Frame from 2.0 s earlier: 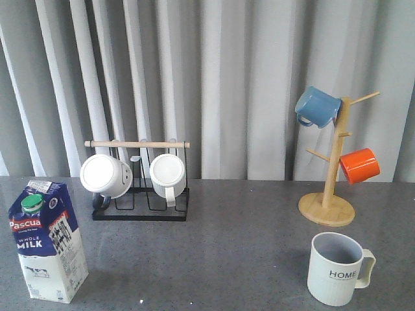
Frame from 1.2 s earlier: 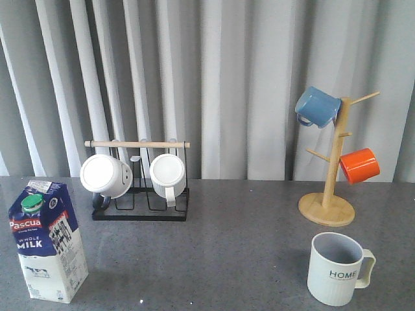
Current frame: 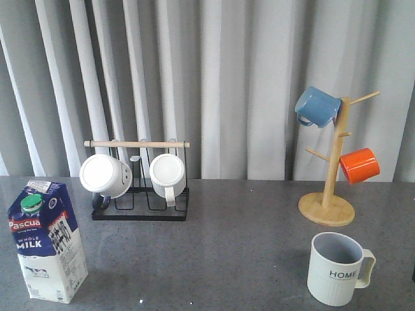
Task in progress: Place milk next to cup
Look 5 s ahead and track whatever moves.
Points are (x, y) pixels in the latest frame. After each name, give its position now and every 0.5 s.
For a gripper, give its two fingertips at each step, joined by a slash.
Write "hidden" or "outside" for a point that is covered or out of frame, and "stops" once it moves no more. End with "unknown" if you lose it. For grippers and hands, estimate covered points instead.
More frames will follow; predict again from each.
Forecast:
white HOME mug: (338, 269) (338, 269) (338, 269) (338, 269) (338, 269) (338, 269) (335, 269) (307, 267) (243, 247) (228, 263) (219, 270)
robot's right gripper: outside (402, 246)/outside (400, 244)/outside outside (391, 284)/outside (386, 282)/outside (369, 275)/(396, 269) (332, 249)/(333, 249) (262, 239)/(263, 239) (251, 257)/(252, 257) (245, 263)/(253, 262)

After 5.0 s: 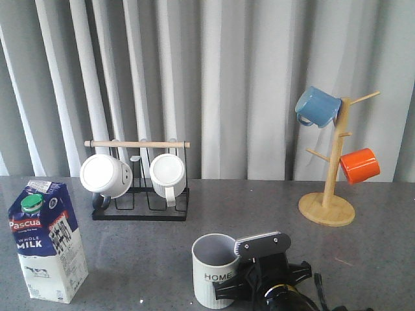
robot's left gripper: outside outside outside outside outside outside outside outside/(27, 184) (5, 189)/(43, 188) (17, 203)/(52, 201) (29, 211)/(50, 210)
robot's right gripper: (244, 264)/(254, 262) (246, 279)/(260, 275) (277, 250)/(293, 245) outside outside stops

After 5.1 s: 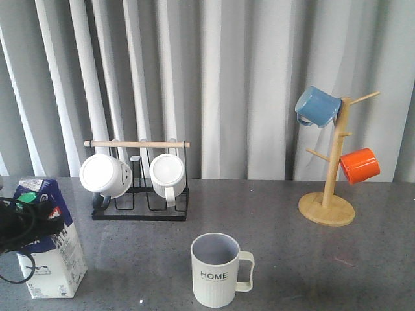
blue and white milk carton: (47, 239) (47, 196) (99, 195) (142, 229) (154, 248) stops
robot's left gripper: (29, 211)/(50, 210) (22, 183)/(44, 183) (66, 159)/(90, 157) (141, 204)/(163, 203) (146, 217)/(167, 216) (146, 217)/(167, 216) (146, 217)/(167, 216) (139, 224)/(181, 223) (134, 207)/(178, 203) (99, 113)/(101, 113) (119, 82)/(119, 82)

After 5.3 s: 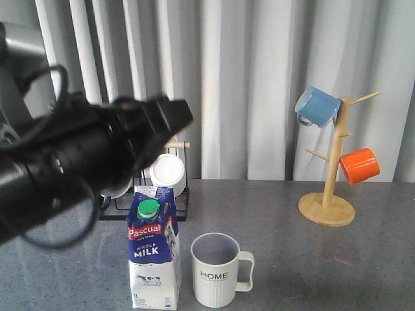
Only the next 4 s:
robot's left gripper: (184, 112)/(184, 112) (55, 246)/(55, 246) outside outside outside stops

